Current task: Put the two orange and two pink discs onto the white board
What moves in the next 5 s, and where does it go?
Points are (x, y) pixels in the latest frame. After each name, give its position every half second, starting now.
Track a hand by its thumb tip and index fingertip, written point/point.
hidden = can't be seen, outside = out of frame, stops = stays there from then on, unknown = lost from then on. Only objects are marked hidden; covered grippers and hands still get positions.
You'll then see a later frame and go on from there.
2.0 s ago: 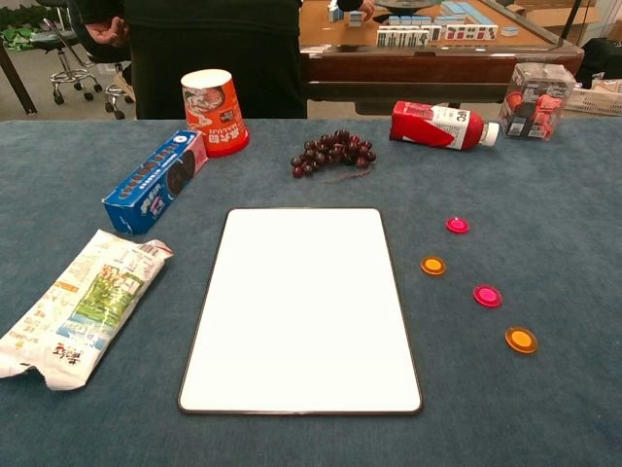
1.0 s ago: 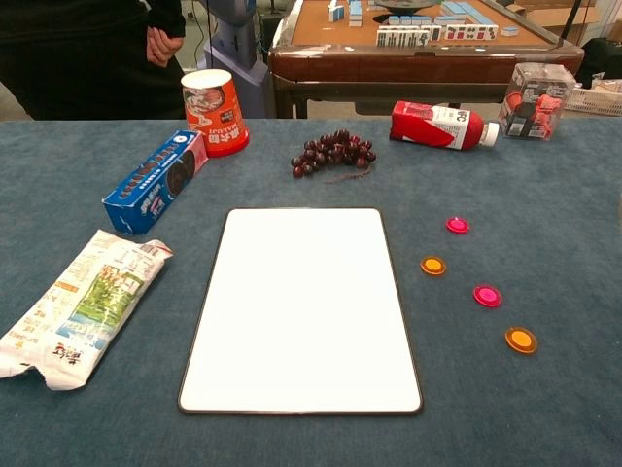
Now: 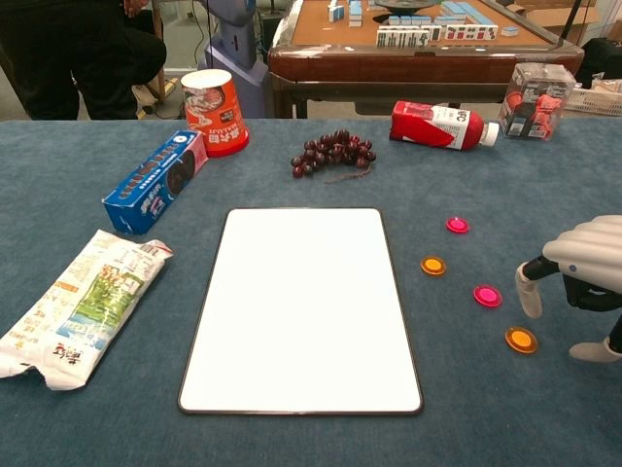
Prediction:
orange disc: (521, 340) (521, 340) (521, 340) (520, 339) (503, 330) (435, 300) (381, 338) (379, 348) stops
right robot hand: (573, 351)/(535, 314) (555, 359)/(515, 321) (539, 356)/(506, 322) (534, 354)/(508, 322) (515, 344)/(493, 313) (448, 314)/(427, 284) (398, 345)/(368, 307) (393, 317)/(357, 274) (419, 273)/(392, 236) (434, 267)/(412, 232) (438, 273)/(417, 240)

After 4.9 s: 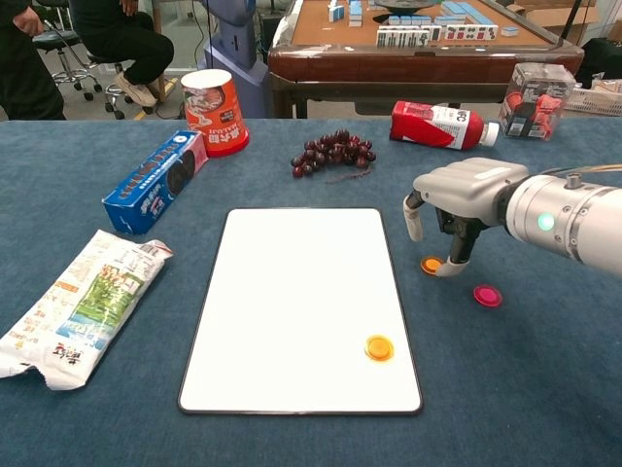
orange disc: (433, 266) (433, 266) (434, 266) (416, 257) (369, 285) (346, 317) (339, 339) (339, 348) stops
right robot hand: (438, 272)/(417, 238) (438, 277)/(419, 246) (437, 279)/(425, 253) (419, 271)/(407, 246) (376, 303)/(356, 271) (354, 336)/(333, 303) (350, 345)/(319, 306) (386, 319)/(348, 277) (463, 288)/(428, 249) (505, 298)/(471, 261) (509, 307)/(479, 274)

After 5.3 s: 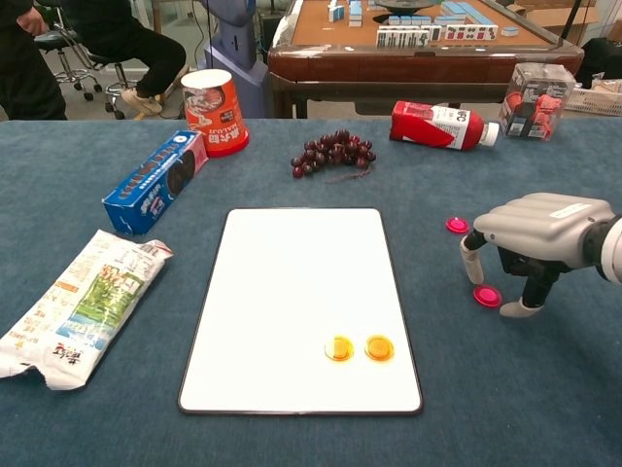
pink disc: (488, 296) (487, 297) (469, 286) (407, 260) (376, 269) (366, 279) stops
right robot hand: (503, 310)/(477, 281) (497, 311)/(476, 284) (476, 300)/(458, 274) (413, 275)/(398, 248) (388, 268)/(367, 233) (402, 248)/(372, 205) (454, 224)/(431, 191) (467, 229)/(449, 203) (467, 235)/(452, 214) (465, 237)/(454, 217) (465, 238)/(456, 219)

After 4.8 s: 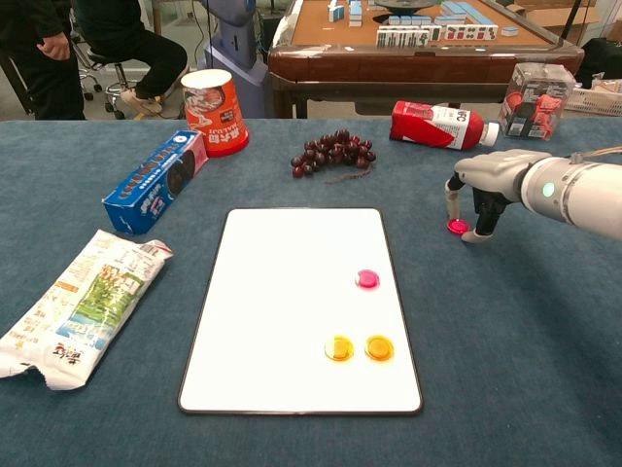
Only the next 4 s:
pink disc: (459, 227) (459, 229) (428, 218) (380, 235) (348, 259) (337, 276) (334, 283) stops
right robot hand: (465, 237)/(455, 218) (466, 238)/(457, 220) (436, 229)/(425, 207) (389, 248)/(375, 224) (357, 272)/(343, 248) (349, 284)/(326, 249) (359, 274)/(327, 228) (474, 222)/(453, 186) outside

